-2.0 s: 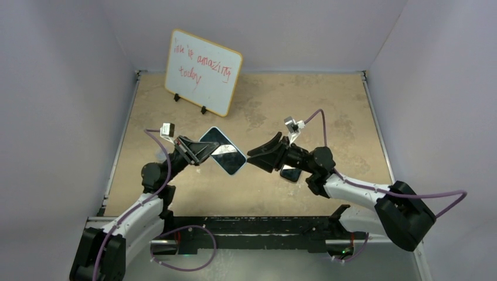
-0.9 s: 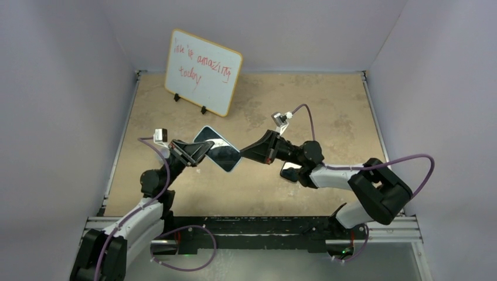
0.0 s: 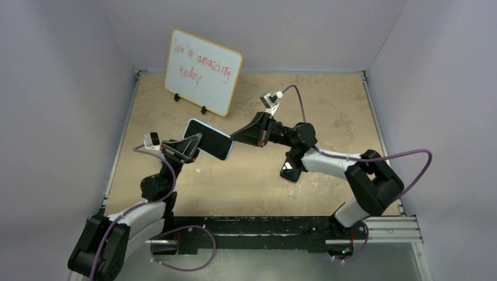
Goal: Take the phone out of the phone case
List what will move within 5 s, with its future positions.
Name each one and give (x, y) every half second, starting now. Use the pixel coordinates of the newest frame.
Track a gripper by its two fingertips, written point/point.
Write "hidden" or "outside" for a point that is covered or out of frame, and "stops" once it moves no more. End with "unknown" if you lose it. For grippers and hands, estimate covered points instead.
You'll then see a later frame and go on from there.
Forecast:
black phone: (209, 140) (209, 140) (209, 140) (208, 140) (207, 140) (205, 138) (204, 136) (199, 128) (210, 133) (224, 145) (227, 148)
light blue phone case: (209, 140) (209, 140) (209, 140) (208, 140) (207, 140) (205, 138) (204, 136) (199, 128) (210, 133) (224, 145) (227, 148)
robot's left gripper: (206, 134)/(204, 134) (203, 136)/(202, 136) (203, 134)/(202, 134) (202, 134)/(201, 134) (201, 134)/(200, 134) (200, 133)/(199, 133) (200, 131)/(199, 131) (198, 126)/(197, 126) (215, 133)/(214, 133) (222, 138)/(221, 138) (224, 139)/(223, 139)
robot's right gripper: (230, 137)/(229, 137) (234, 137)/(234, 134) (227, 139)/(229, 137) (230, 137)/(232, 136) (231, 135)/(231, 135) (229, 136)/(229, 136) (228, 133)/(228, 133) (221, 126)/(221, 126) (209, 122)/(209, 122) (235, 132)/(234, 132) (247, 147)/(250, 145)

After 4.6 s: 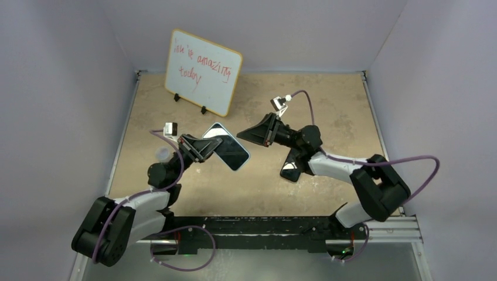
black phone: (226, 147) (228, 148) (229, 150) (231, 149) (233, 149) (234, 150) (234, 151) (234, 152) (234, 153) (232, 148) (231, 148)
light blue phone case: (226, 147) (228, 148) (229, 150) (231, 149) (233, 149) (234, 150) (234, 151) (234, 152) (234, 153) (232, 148) (231, 148)
robot's left gripper: (222, 138)/(222, 138) (224, 140)/(224, 139) (226, 141)/(225, 141) (229, 140)/(229, 140) (232, 140)/(231, 140) (233, 140)/(233, 140) (234, 141)/(233, 142) (234, 142)/(233, 143) (237, 141)/(236, 142) (235, 137)/(235, 137) (232, 134)/(233, 135)
robot's right gripper: (238, 134)/(237, 134) (248, 150)/(250, 147) (250, 158)/(253, 155) (253, 165)/(256, 159) (252, 170)/(253, 164) (251, 170)/(251, 167) (250, 171)/(250, 168) (249, 172)/(249, 170) (244, 180)/(244, 177) (240, 176)/(240, 173) (238, 175)/(238, 171)

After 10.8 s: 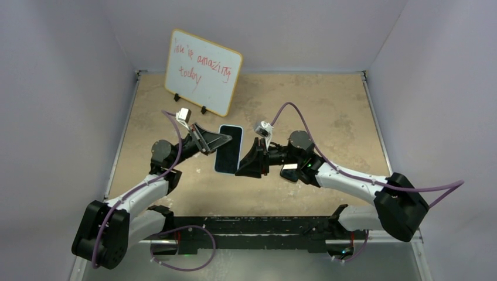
black phone: (228, 149) (226, 150) (223, 150) (221, 146) (222, 148) (227, 154) (229, 156) (232, 164) (237, 164) (237, 162) (232, 165)
light blue phone case: (228, 149) (226, 150) (223, 150) (221, 147) (222, 149) (227, 155) (229, 157) (232, 164) (237, 164) (237, 163) (231, 166)
robot's left gripper: (231, 137)/(231, 136) (229, 136)/(229, 135) (224, 139)/(224, 137) (222, 136)/(221, 134) (216, 132)/(215, 131) (228, 142)/(227, 141) (229, 144)/(228, 143) (227, 151)/(228, 150) (235, 153)/(236, 151) (232, 153)/(234, 151) (220, 156)/(227, 151)
robot's right gripper: (235, 173)/(234, 168) (234, 171)/(234, 168) (234, 170)/(234, 166) (233, 163)/(234, 161) (235, 156)/(236, 154) (246, 152)/(246, 152) (249, 152)/(258, 148) (247, 161)/(259, 155) (248, 165)/(260, 158) (244, 170)/(258, 163) (236, 174)/(252, 166)

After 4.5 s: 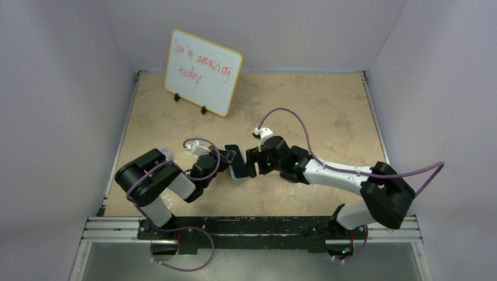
robot's left gripper: (233, 152)/(235, 151) (221, 157)/(228, 151) (208, 160)/(218, 154) (201, 168)/(212, 162) (199, 171)/(210, 165) (199, 171)/(211, 165) (204, 173)/(215, 169) (211, 172)/(221, 168) (217, 173)/(224, 169) (220, 170)/(224, 168) (221, 174)/(225, 171)
robot's right gripper: (245, 169)/(258, 163) (237, 174)/(253, 166) (232, 177)/(249, 167) (230, 182)/(247, 170) (230, 182)/(245, 170) (232, 182)/(245, 171) (230, 182)/(243, 172) (231, 178)/(244, 171) stops

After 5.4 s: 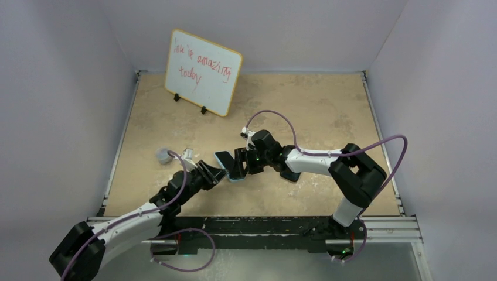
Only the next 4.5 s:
robot's left gripper: (224, 172)/(227, 170) (225, 174)/(227, 173) (225, 174)/(227, 173) (222, 180)/(223, 179) (212, 176)/(219, 172) (198, 176)/(211, 170) (193, 177)/(208, 169) (192, 177)/(208, 170) (194, 177)/(209, 170) (202, 175)/(215, 170)

